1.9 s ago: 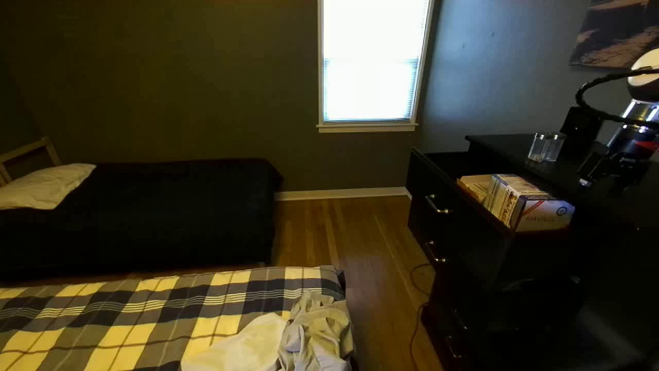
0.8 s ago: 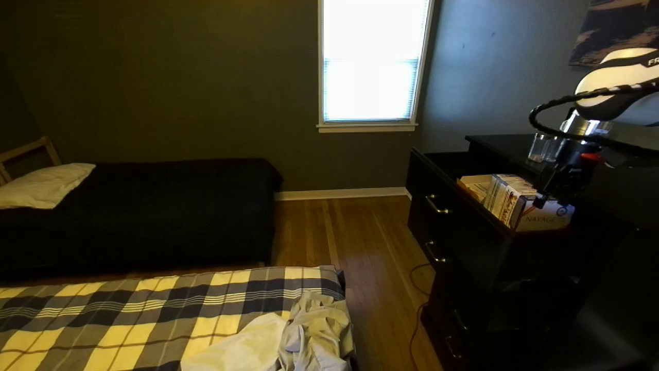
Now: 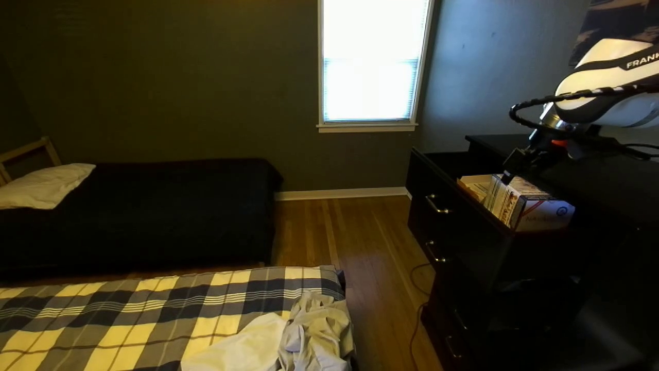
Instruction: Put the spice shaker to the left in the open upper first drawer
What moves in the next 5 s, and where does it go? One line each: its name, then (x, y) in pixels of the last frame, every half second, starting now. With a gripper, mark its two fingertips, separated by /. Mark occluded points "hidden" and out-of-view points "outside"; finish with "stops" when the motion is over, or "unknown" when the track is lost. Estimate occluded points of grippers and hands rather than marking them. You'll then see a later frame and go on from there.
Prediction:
gripper: (528, 179)/(505, 182) (534, 144)/(505, 141) (550, 124)/(519, 118) (550, 123)/(518, 117) (545, 116)/(516, 104) (564, 107)/(536, 95) (563, 114)/(539, 100) (560, 135)/(541, 119) (560, 136)/(541, 121) (567, 141)/(550, 126) (562, 142)/(546, 127)

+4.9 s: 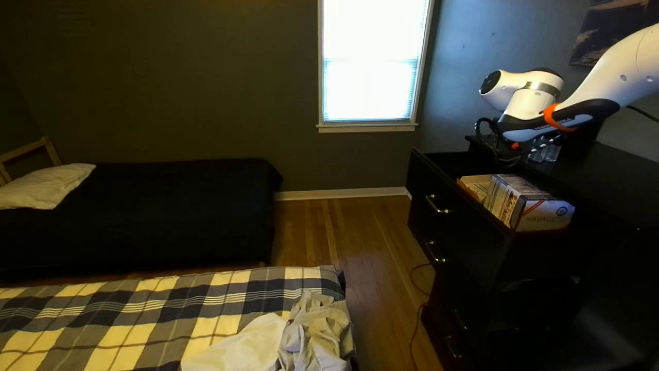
gripper: (562, 142)/(545, 127) (565, 142)/(549, 128) (563, 143)/(548, 131) (563, 142)/(553, 134) (564, 142)/(554, 136) (564, 146)/(555, 140) (563, 145)/(554, 140) (554, 142)/(545, 137) (553, 139)/(542, 135) (551, 141)/(537, 139) (530, 149)/(514, 147)

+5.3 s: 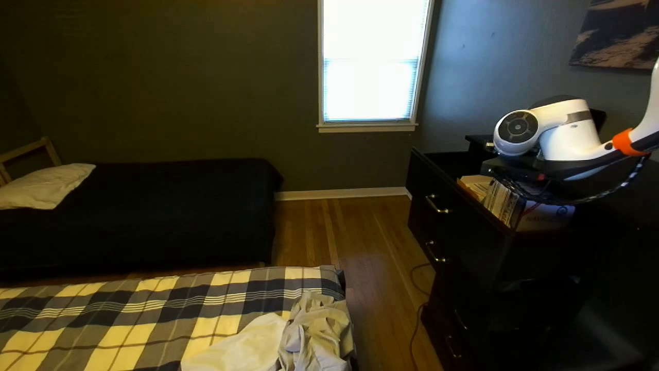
clear spice shaker with metal lid: hidden (490, 178) (490, 178) (484, 181) (477, 183) (470, 185) stops
gripper: (515, 153)/(500, 151) (495, 165)/(481, 164) (494, 166)/(480, 165) (489, 169)/(476, 168) (470, 170)/(458, 171) (470, 169)/(458, 170) (474, 173)/(461, 174) (469, 171)/(457, 171) (472, 170)/(457, 171) (478, 170)/(454, 172) (480, 174)/(455, 175)

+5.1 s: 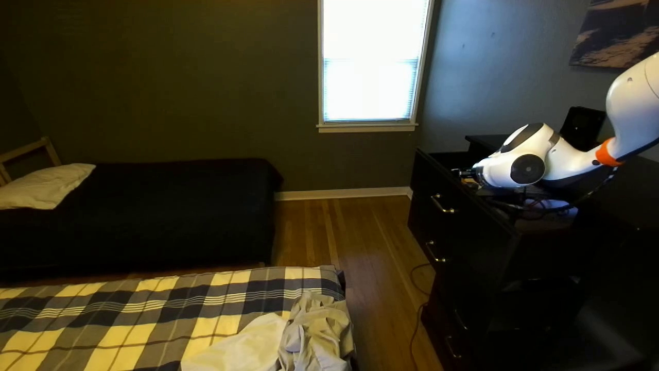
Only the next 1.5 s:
gripper: (480, 174)/(455, 174) (484, 165)/(458, 166) (496, 155)/(466, 154) (532, 148)/(495, 152)

